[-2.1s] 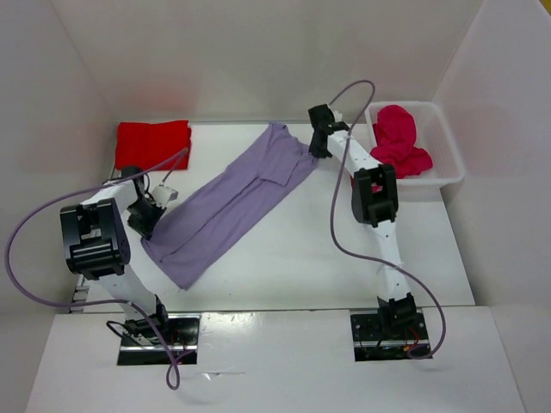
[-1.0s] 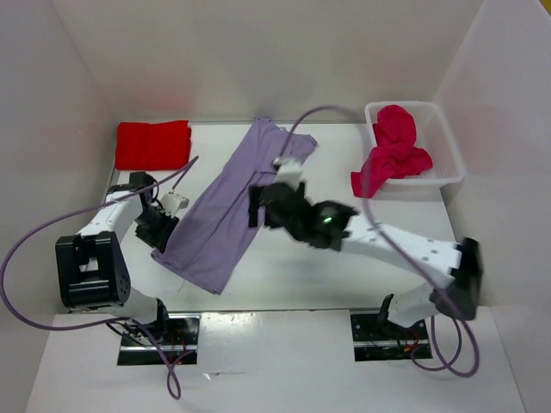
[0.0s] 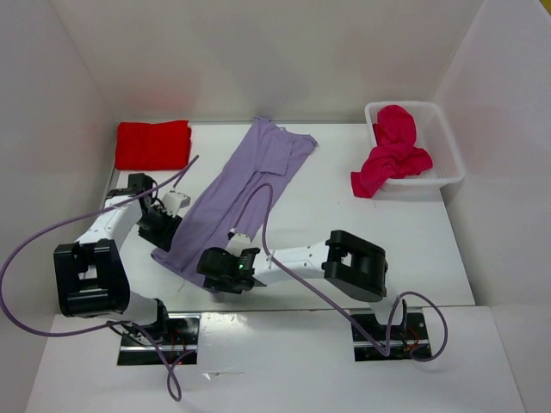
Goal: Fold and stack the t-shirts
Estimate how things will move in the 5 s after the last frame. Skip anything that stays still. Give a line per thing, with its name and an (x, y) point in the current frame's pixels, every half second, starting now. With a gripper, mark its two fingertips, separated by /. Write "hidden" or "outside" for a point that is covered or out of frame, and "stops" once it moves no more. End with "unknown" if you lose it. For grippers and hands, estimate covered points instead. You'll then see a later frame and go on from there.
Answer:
purple t-shirt: (236, 205) (237, 205) (259, 215) (269, 222) stops
left gripper: (160, 249)/(168, 251) (159, 247)/(167, 249) (175, 244)/(181, 239) (196, 258)/(201, 251) (204, 283)/(212, 278) (212, 309)/(222, 306) (220, 315)/(230, 314) (229, 311)/(237, 309) (236, 305)/(242, 302) (239, 296)/(243, 294) (242, 288)/(245, 285)
right gripper: (204, 286)/(216, 293) (218, 287)/(223, 291) (279, 296)/(284, 299) (302, 303)/(309, 306) (297, 302)/(309, 308) (292, 302)/(309, 309) (292, 301)/(308, 308) (294, 300)/(305, 305) (296, 298)/(304, 301) (297, 295)/(302, 297) (298, 291)/(301, 293)

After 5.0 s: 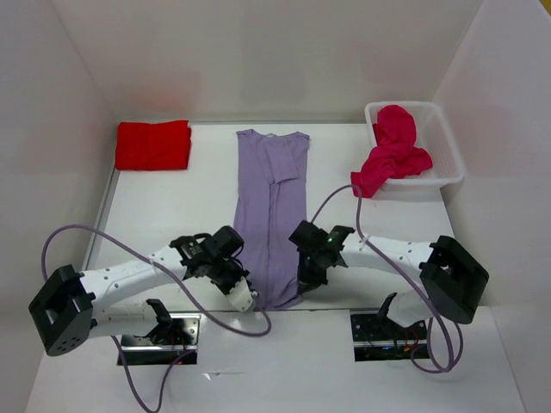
purple t-shirt: (270, 220) (271, 197) (271, 189) stops
left gripper: (242, 287)/(245, 285) (233, 226)/(235, 223) (237, 195)/(238, 192) (234, 189)/(240, 185) (225, 189)/(240, 180) (217, 185)/(232, 177) (213, 189)/(228, 184) (206, 190)/(221, 188) (184, 183)/(200, 183) (226, 183)/(241, 182) (236, 188)/(247, 189)
right gripper: (298, 291)/(301, 293) (295, 234)/(298, 235) (298, 200)/(302, 202) (301, 191)/(307, 193) (299, 188)/(308, 191) (284, 201)/(287, 202) (277, 173)/(281, 175) (289, 173)/(295, 174) (303, 181)/(314, 182) (298, 186)/(308, 187) (297, 189)/(307, 191)

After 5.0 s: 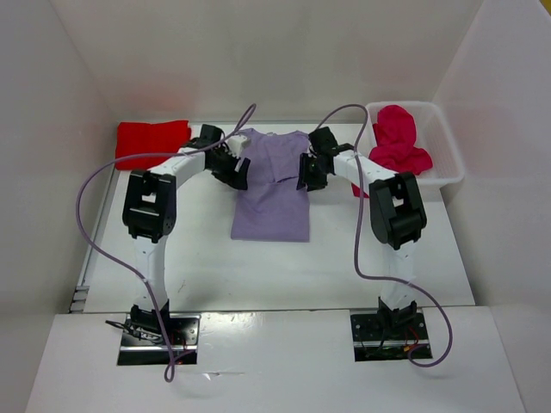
left gripper: (236, 188)/(247, 189) (241, 188)/(246, 188) (238, 186)/(242, 185) (238, 190)/(248, 190) (239, 188)/(246, 188) (239, 188)/(244, 187) (235, 185)/(240, 184) (232, 185)/(237, 183) (231, 188)/(239, 186) (225, 201)/(233, 197) (236, 243)/(242, 239)
right gripper: (297, 189)/(307, 191) (300, 194)/(307, 194) (302, 193)/(307, 194) (302, 192)/(307, 193) (302, 192)/(307, 193) (303, 192)/(307, 193) (304, 192)/(307, 193) (303, 191)/(308, 192) (300, 187)/(316, 190) (306, 203)/(322, 208) (299, 230)/(314, 234)

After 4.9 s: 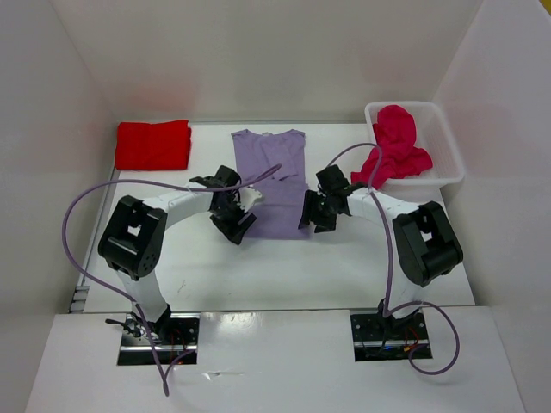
purple t-shirt: (270, 187) (270, 187) (271, 187) (270, 189) (269, 203) (269, 209) (273, 201) (275, 193) (276, 188) stops
left gripper: (236, 244)/(242, 239) (237, 240)/(242, 237) (238, 236)/(242, 235) (230, 233)/(233, 232) (222, 236)/(225, 235) (220, 220)/(224, 219) (237, 188)/(240, 187) (248, 169)/(252, 168) (245, 160)/(252, 160) (244, 156)/(254, 157) (244, 165)/(256, 170)
right gripper: (299, 228)/(315, 232) (299, 234)/(313, 238) (302, 238)/(306, 239) (301, 238)/(304, 238) (296, 255)/(299, 256) (295, 248)/(298, 250) (306, 213)/(310, 215) (312, 193)/(315, 195) (317, 172)/(322, 177) (311, 180)/(316, 183) (304, 180)/(307, 181)

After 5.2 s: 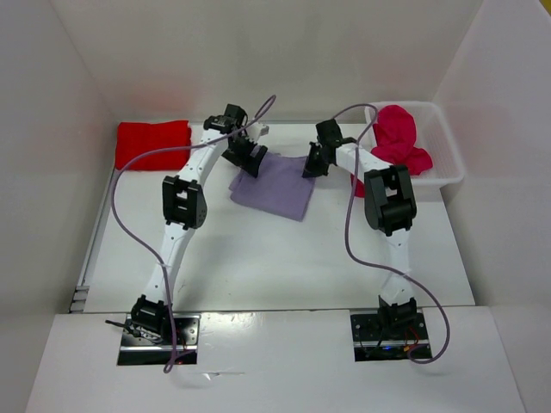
purple t-shirt: (275, 185) (275, 184) (278, 184) (267, 177) (232, 157) (195, 147) (164, 143) (151, 145) (146, 147) stops
bright red t-shirt: (152, 145) (152, 145) (152, 145) (152, 145) (152, 145) (152, 145) (144, 146) (138, 146) hidden hidden (137, 146)
left gripper: (244, 169)/(257, 177) (241, 176)/(253, 181) (249, 184)/(256, 186) (242, 173)/(246, 173) (212, 141)/(217, 141) (180, 129)/(185, 129) (141, 123)/(145, 123) (120, 129)/(125, 129) (107, 135)/(118, 135) (116, 120)/(131, 115) (134, 121)/(150, 113)
right gripper: (302, 176)/(306, 177) (302, 156)/(306, 158) (310, 146)/(313, 149) (322, 139)/(326, 143) (330, 143)/(334, 147) (332, 146)/(336, 151) (331, 144)/(335, 148) (328, 141)/(332, 145) (324, 140)/(329, 144) (348, 129)/(358, 134) (374, 126)/(385, 132)

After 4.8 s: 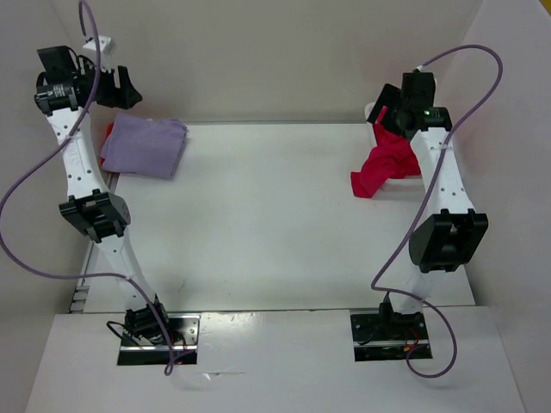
crimson t-shirt: (392, 152) (390, 153) (374, 160) (331, 178) (289, 197) (275, 202) (275, 201) (277, 203) (274, 203) (268, 206) (268, 205)
left gripper: (127, 108)/(142, 99) (143, 135)/(158, 129) (153, 153)/(169, 148) (153, 154)/(168, 149) (153, 155)/(168, 150) (226, 201)/(237, 192) (269, 247)/(277, 238) (270, 252)/(275, 247) (251, 236)/(255, 234) (243, 245)/(247, 244) (226, 235)/(230, 233)
right gripper: (368, 120)/(381, 127) (382, 133)/(390, 138) (379, 139)/(384, 142) (345, 132)/(355, 134) (312, 125)/(326, 126) (316, 133)/(331, 135) (330, 156)/(345, 158) (333, 162)/(348, 165) (311, 144)/(325, 146) (286, 144)/(299, 144) (293, 144)/(301, 145)

